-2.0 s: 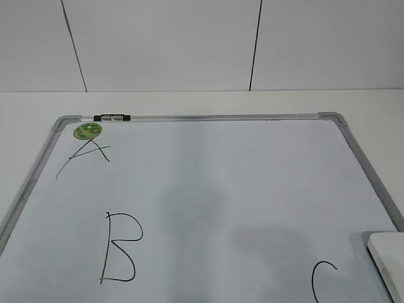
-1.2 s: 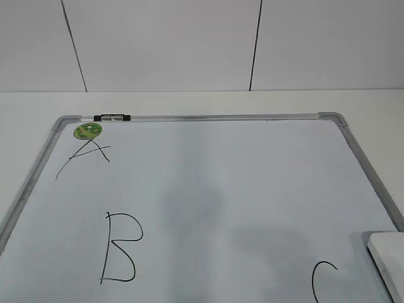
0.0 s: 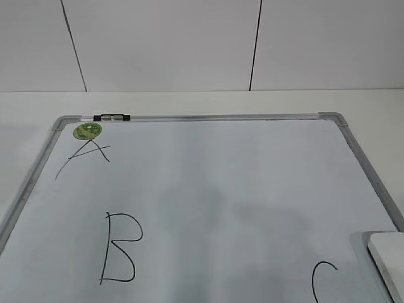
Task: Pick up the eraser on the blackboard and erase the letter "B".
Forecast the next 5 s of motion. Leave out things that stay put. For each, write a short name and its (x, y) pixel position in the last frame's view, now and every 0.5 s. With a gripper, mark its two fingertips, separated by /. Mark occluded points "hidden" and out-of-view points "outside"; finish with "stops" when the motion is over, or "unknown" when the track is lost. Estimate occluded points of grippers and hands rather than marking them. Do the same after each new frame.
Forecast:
robot's left gripper: outside (5, 152)/(21, 153) (40, 147)/(55, 148) (53, 158)/(66, 159) (59, 159)/(70, 160) (66, 161)/(68, 161) stops
robot's right gripper: outside outside outside outside outside outside outside outside outside (399, 279)/outside (392, 285)/outside

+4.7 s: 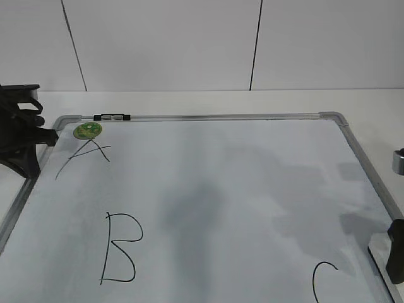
white board eraser: (400, 271) (401, 271) (401, 271) (403, 271) (397, 236) (337, 211) (232, 209) (178, 219) (133, 264) (122, 274) (161, 228)
robot's right gripper: (396, 281)/outside (390, 289)/outside (391, 291)/outside (392, 291)/outside (395, 260)/outside (319, 196)/(358, 192) (200, 209)/(232, 196) (159, 213)/(190, 197) (83, 289)/(122, 259) outside/(111, 273) (162, 207)/(192, 192)

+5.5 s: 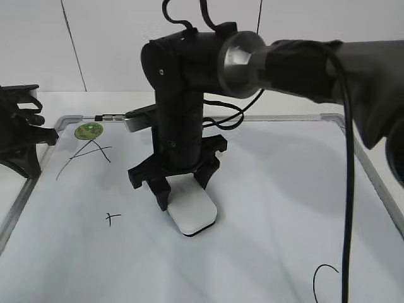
white board eraser: (186, 203) (114, 231) (142, 204) (174, 175) (109, 234) (117, 242) (194, 202) (271, 162) (345, 168) (381, 182) (381, 187)
robot's right gripper: (161, 208)/(190, 193) (83, 241)/(117, 216) (88, 233)/(122, 212) (156, 175)/(184, 165) (88, 227)/(122, 206) (38, 280)/(76, 248) (76, 232)/(118, 204) (220, 145)/(254, 136) (338, 178)/(377, 177) (366, 178)/(402, 181) (358, 182)/(392, 184)

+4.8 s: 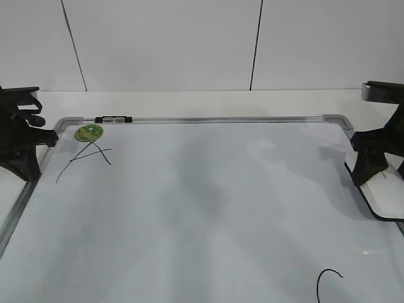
white board eraser: (381, 186) (380, 187) (378, 192) (376, 196) stops
robot's left gripper: (66, 166)/(67, 166) (66, 166)/(67, 166) (66, 166)/(67, 166) (66, 166)/(68, 166) (63, 166)/(70, 166) (56, 159)/(71, 159) (37, 118)/(53, 118) outside outside outside outside
robot's right gripper: (359, 183)/(394, 185) (358, 184)/(392, 186) (355, 191)/(390, 193) (358, 185)/(401, 187) (352, 153)/(393, 159) (363, 132)/outside outside outside outside stops

